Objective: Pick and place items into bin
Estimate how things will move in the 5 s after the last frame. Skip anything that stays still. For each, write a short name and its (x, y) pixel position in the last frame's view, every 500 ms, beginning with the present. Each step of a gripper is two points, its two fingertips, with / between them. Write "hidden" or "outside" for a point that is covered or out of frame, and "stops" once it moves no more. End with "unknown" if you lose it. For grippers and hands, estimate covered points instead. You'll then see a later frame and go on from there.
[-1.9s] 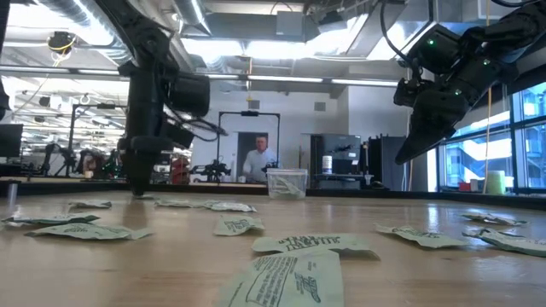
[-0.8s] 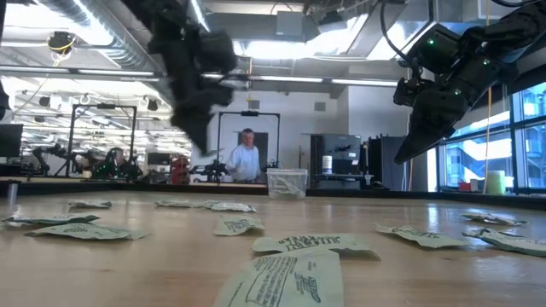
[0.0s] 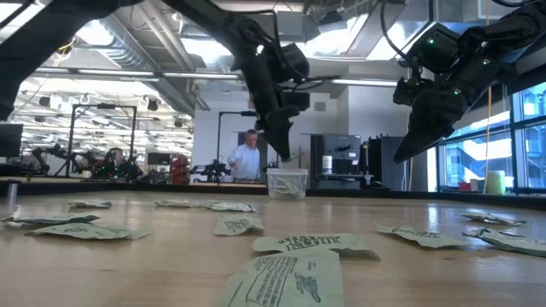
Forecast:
pale green packet: (289, 158) (290, 179) (291, 188) stops
pale green packet: (493, 219) (493, 219) (493, 219) (493, 219) (493, 219) (493, 219) (493, 219) (493, 219) (493, 219) (491, 214) (465, 202)
robot's left gripper: (286, 160)/(286, 160) (280, 153)/(281, 153) (267, 103)/(269, 102) (222, 83)/(223, 80) (214, 84)/(216, 82) (213, 87)/(215, 85) (212, 88)/(214, 87) (212, 90)/(213, 89) stops
robot's right gripper: (394, 161)/(394, 162) (394, 161)/(394, 162) (398, 158)/(396, 160) (442, 136)/(441, 138) (466, 126)/(464, 139) (452, 101)/(443, 117) (482, 175)/(470, 177) (518, 209)/(513, 207) (542, 237)/(538, 234) (532, 235)/(532, 235) (469, 175)/(469, 175)

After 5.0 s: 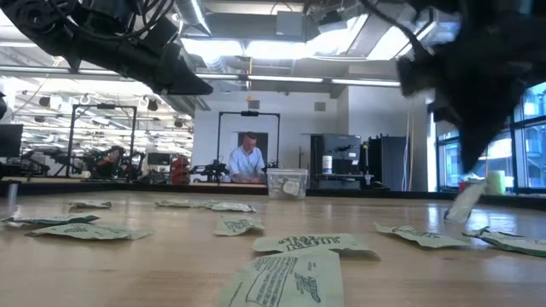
pale green packet: (465, 202) (470, 214) (471, 218) (470, 217) (467, 215) (365, 114) (295, 113) (292, 146) (288, 179) stops
robot's left gripper: (211, 92)/(213, 92) (210, 94)/(212, 93) (210, 93)/(212, 92) (210, 93)/(212, 92) (210, 94)/(212, 93) (210, 94)/(212, 93) (210, 94)/(212, 93) (209, 98)/(211, 97) (208, 100)/(210, 99) (210, 102)/(209, 101) (208, 166)/(203, 165)
robot's right gripper: (469, 175)/(469, 175) (419, 145)/(419, 146) (487, 186)/(475, 189) (513, 220)/(494, 219) (510, 232)/(502, 230) (378, 121)/(378, 121) (303, 121)/(303, 121) (299, 169)/(299, 169) (295, 171)/(295, 169) (322, 123)/(323, 123) (348, 92)/(348, 96)

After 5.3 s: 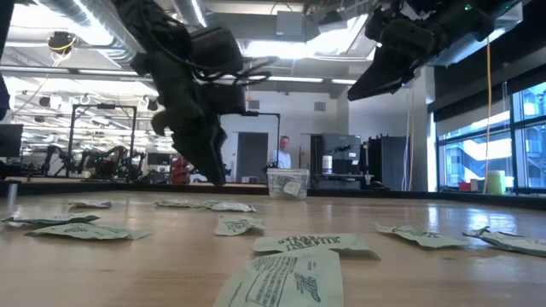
pale green packet: (207, 204) (209, 204) (225, 190) (260, 156) (289, 143) (289, 169) (289, 183) stops
pale green packet: (232, 207) (232, 207) (238, 207) (250, 209) (250, 209) (250, 209) (250, 209) (250, 209) (250, 209) (259, 181) (279, 147)
pale green packet: (177, 204) (177, 204) (164, 204) (138, 204) stops
robot's left gripper: (222, 185)/(218, 185) (210, 211)/(207, 212) (206, 212)/(206, 212) (270, 133)/(270, 133) (283, 141)/(283, 141) (281, 161)/(282, 161) (276, 132)/(276, 132) (264, 170)/(255, 171) (253, 212)/(247, 213) (247, 200)/(247, 200) (293, 130)/(293, 130)
robot's right gripper: (348, 96)/(348, 99) (350, 98)/(350, 101) (350, 98)/(350, 101) (350, 98)/(350, 101) (354, 102)/(353, 105) (355, 104)/(354, 107) (357, 106)/(356, 108) stops

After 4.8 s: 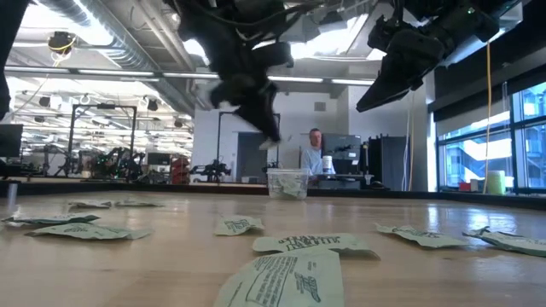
pale green packet: (275, 142) (286, 154) (288, 176) (287, 182) stops
pale green packet: (138, 204) (138, 204) (138, 204) (138, 204) (138, 204) (138, 204) (138, 204) (140, 201) (184, 171) (255, 124) (288, 135)
robot's left gripper: (277, 142)/(277, 142) (287, 151)/(287, 151) (286, 165)/(287, 165) (267, 128)/(265, 130) (181, 147)/(177, 146) (159, 180)/(156, 180) (154, 194)/(151, 194) (150, 210)/(148, 211) (210, 155)/(210, 155) (279, 106)/(279, 106) (295, 131)/(295, 130)

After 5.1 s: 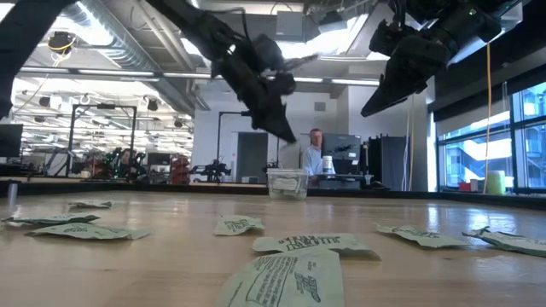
pale green packet: (290, 145) (286, 172) (288, 180) stops
pale green packet: (90, 204) (90, 204) (90, 204) (90, 204) (90, 204) (89, 203) (88, 201) (148, 158) (251, 132) (285, 165) (288, 178)
robot's left gripper: (294, 142)/(294, 142) (288, 162)/(289, 162) (260, 122)/(259, 121) (187, 131)/(185, 129) (130, 164)/(126, 164) (106, 198)/(100, 199) (98, 206)/(95, 207) (140, 168)/(140, 168) (271, 119)/(271, 119) (295, 162)/(295, 162) (295, 144)/(296, 144)
robot's right gripper: (363, 113)/(362, 115) (365, 115)/(364, 117) (370, 120)/(369, 122) (376, 125)/(374, 126) (376, 124)/(374, 126) (374, 123)/(372, 125) (373, 122)/(372, 124) stops

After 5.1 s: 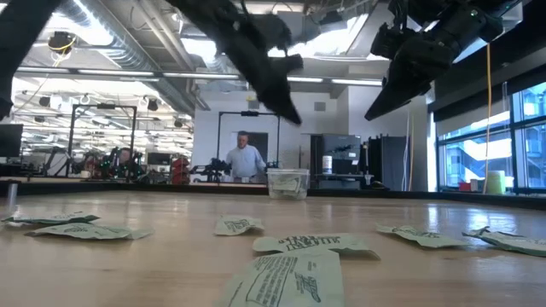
pale green packet: (513, 242) (513, 242) (513, 242) (514, 242) (518, 239) (433, 139) (323, 113) (287, 143) (286, 173) stops
robot's left gripper: (300, 125)/(300, 124) (268, 67)/(268, 64) (243, 72)/(242, 69) (243, 74)/(242, 71) (242, 75)/(241, 72) (242, 76)/(241, 73) (238, 85)/(237, 83) (237, 88)/(236, 86) (237, 89)/(235, 86) (237, 89)/(235, 86) (234, 95)/(232, 93)
robot's right gripper: (368, 117)/(366, 119) (386, 107)/(379, 112) (467, 161)/(449, 165) outside outside (465, 143)/(461, 143) (321, 117)/(320, 117) (291, 139)/(291, 139) (290, 177)/(290, 176) (293, 170)/(293, 168) (329, 117)/(322, 126)

